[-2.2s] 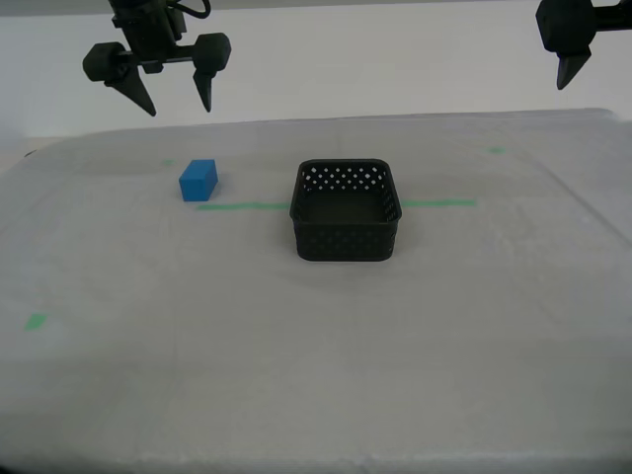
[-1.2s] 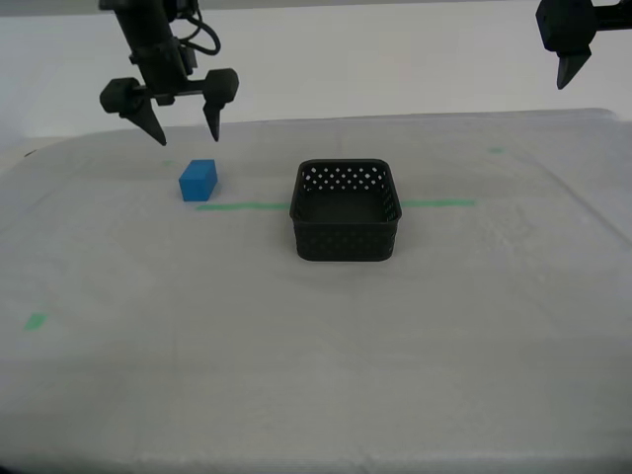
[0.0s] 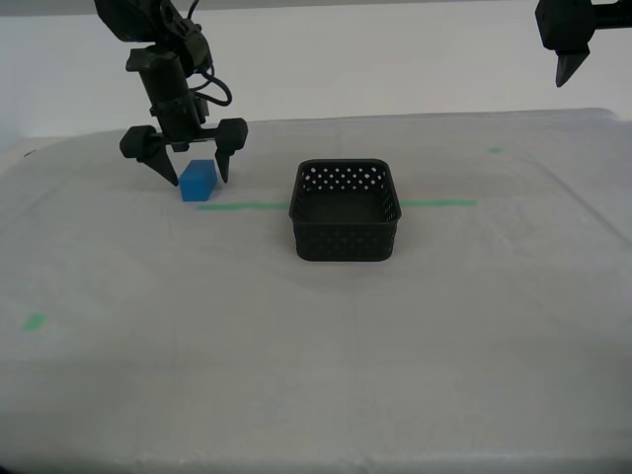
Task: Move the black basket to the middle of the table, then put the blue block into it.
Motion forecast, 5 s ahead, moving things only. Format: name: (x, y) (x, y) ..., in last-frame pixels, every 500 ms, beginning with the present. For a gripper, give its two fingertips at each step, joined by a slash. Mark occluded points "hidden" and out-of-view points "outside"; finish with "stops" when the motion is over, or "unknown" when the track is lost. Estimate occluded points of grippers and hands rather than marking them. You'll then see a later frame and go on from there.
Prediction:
blue block: (199, 180) (198, 180) (197, 180) (196, 181) (196, 181) (195, 180) (185, 140) (185, 109) (215, 104) (254, 104) (290, 113)
left gripper: (177, 186)/(226, 183) (179, 185)/(220, 183) (182, 183)/(213, 183) (183, 183)/(209, 183) (183, 183)/(209, 183) (181, 182)/(208, 182) (171, 142)/(199, 142) (170, 111)/(199, 111) (200, 106)/(230, 106) (238, 107)/(269, 106) (274, 118)/(306, 116)

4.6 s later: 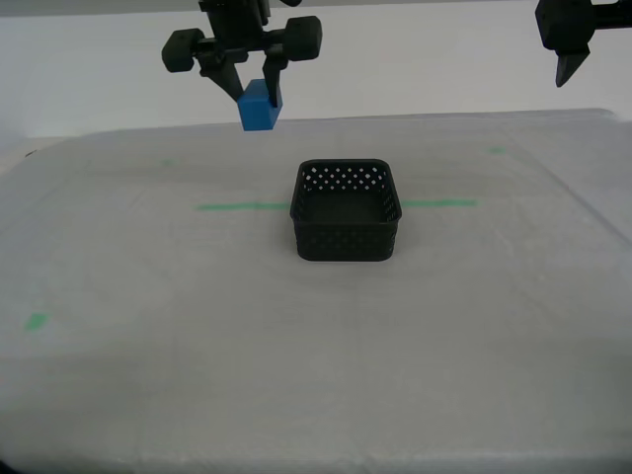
blue block: (260, 105) (294, 114) (329, 124) (330, 156) (334, 174) (343, 178) (341, 188) (340, 208) stops
left gripper: (244, 108)/(275, 107) (278, 120)/(311, 117) (313, 133)/(348, 127) (314, 166)/(349, 160) (317, 183)/(351, 178) (328, 182)/(361, 178) (325, 179)/(361, 175) (320, 171)/(368, 166) (297, 134)/(363, 129) (241, 89)/(310, 82) (160, 69)/(231, 62)

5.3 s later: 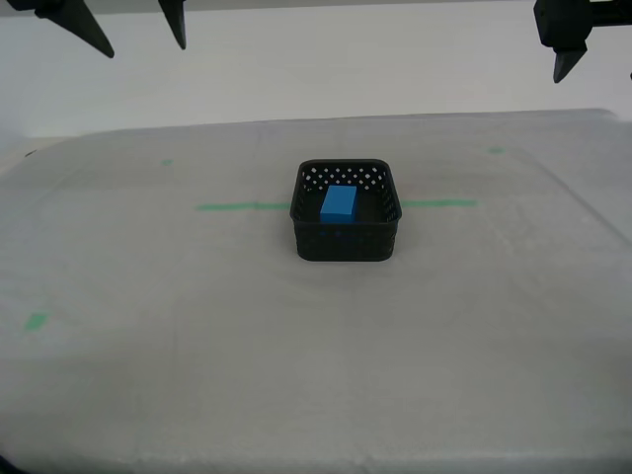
left gripper: (112, 57)/(184, 49) (107, 104)/(173, 95) (107, 112)/(172, 102) stops

